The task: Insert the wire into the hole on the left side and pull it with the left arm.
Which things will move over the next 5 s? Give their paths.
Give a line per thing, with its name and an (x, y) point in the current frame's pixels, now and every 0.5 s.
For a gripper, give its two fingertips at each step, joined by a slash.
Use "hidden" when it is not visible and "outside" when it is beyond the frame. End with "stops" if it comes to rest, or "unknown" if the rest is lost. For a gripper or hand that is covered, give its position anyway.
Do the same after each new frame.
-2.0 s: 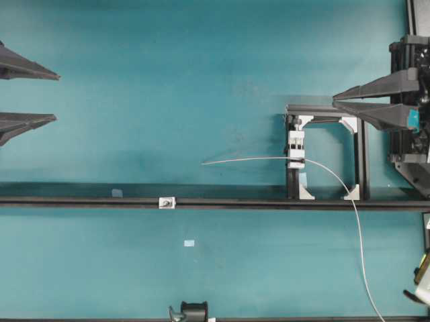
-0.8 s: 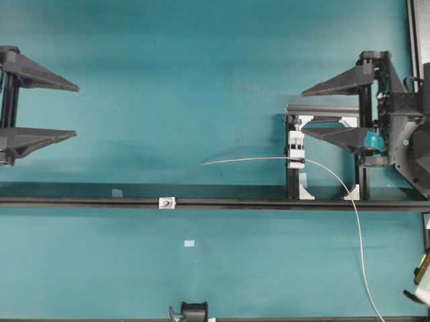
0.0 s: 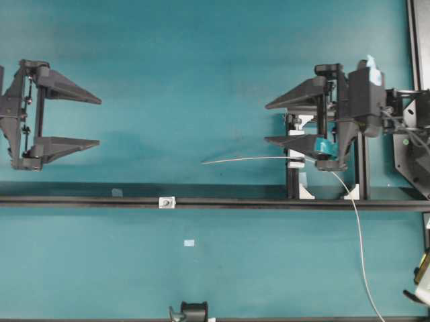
thin white wire: (340, 180) (340, 180) (340, 180) (340, 180) (340, 180) (340, 180) (340, 180) (340, 180) (339, 181) (333, 181) (318, 187)
robot's left gripper: (101, 103)/(99, 147) (111, 111)/(109, 152) (119, 115)/(117, 155) (120, 115)/(119, 155) (121, 115)/(119, 155) (122, 115)/(120, 155) (121, 115)/(120, 155) (121, 115)/(120, 155) (122, 116)/(120, 155) (122, 115)/(120, 155) (126, 114)/(125, 154)
robot's right gripper: (272, 143)/(273, 107) (255, 150)/(257, 115) (249, 161)/(250, 127) (240, 165)/(242, 132) (238, 169)/(240, 137) (236, 170)/(238, 139) (236, 170)/(239, 140) (237, 160)/(238, 150) (238, 156)/(238, 155) (240, 152)/(240, 151) (250, 146)/(250, 145)

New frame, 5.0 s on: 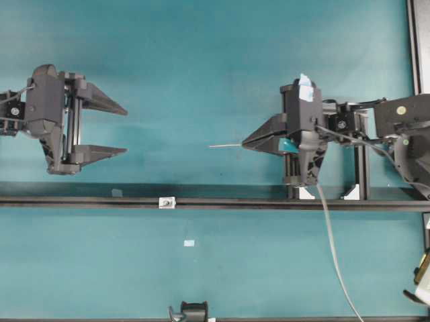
thin white wire: (318, 187) (328, 188) (324, 200) (306, 215) (302, 218) (298, 221) (295, 223) (292, 224) (290, 226) (287, 227) (280, 228)
robot's left gripper: (126, 114)/(125, 154) (131, 125)/(127, 166) (135, 149)/(129, 187) (143, 161)/(136, 199) (151, 169)/(144, 206) (154, 173)/(147, 209) (155, 173)/(147, 210) (157, 178)/(148, 215) (157, 179)/(149, 215) (158, 180)/(149, 216) (158, 183)/(150, 220)
robot's right gripper: (250, 146)/(250, 145) (260, 155)/(261, 154) (257, 179)/(257, 178) (237, 197)/(237, 196) (234, 209)/(234, 208) (228, 207)/(228, 206) (223, 206)/(223, 205) (223, 206)/(223, 205) (220, 206)/(220, 205) (220, 207)/(220, 206) (216, 207)/(216, 206)

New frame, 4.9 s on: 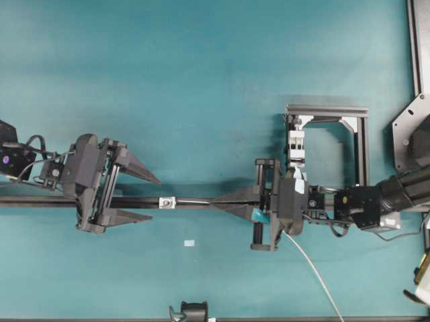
thin white wire: (281, 227) (276, 229) (268, 230) (263, 230) (258, 231) (253, 231) stops
robot's left gripper: (158, 183)/(149, 220) (158, 185)/(149, 222) (158, 187)/(149, 223) (160, 188)/(150, 224) (159, 189)/(149, 226) (159, 190)/(149, 227) (161, 193)/(152, 227) (161, 197)/(153, 227) (157, 212)/(157, 212) stops
robot's right gripper: (217, 207)/(217, 206) (213, 208)/(214, 207) (208, 206)/(208, 205) (201, 205)/(202, 204) (193, 204)/(193, 203) (188, 203)/(188, 202) (187, 203)/(187, 202) (187, 203)/(187, 202) (187, 203)/(187, 202) (187, 203)/(187, 202) (185, 215)/(190, 183)

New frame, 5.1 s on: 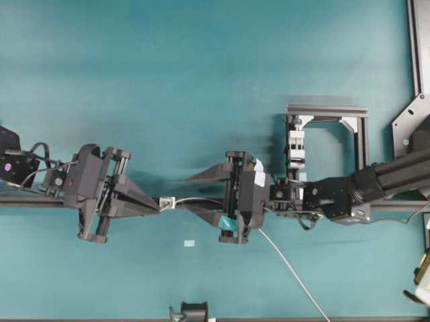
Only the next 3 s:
thin white wire: (255, 227) (250, 229) (234, 229) (228, 226) (227, 226) stops
robot's left gripper: (156, 212)/(156, 212) (146, 213)/(146, 213) (115, 206)/(115, 206) (89, 196)/(89, 196) (88, 196)/(88, 196) (95, 178)/(82, 216) (96, 177)/(83, 216)
robot's right gripper: (186, 216)/(190, 183) (191, 221)/(193, 188) stops

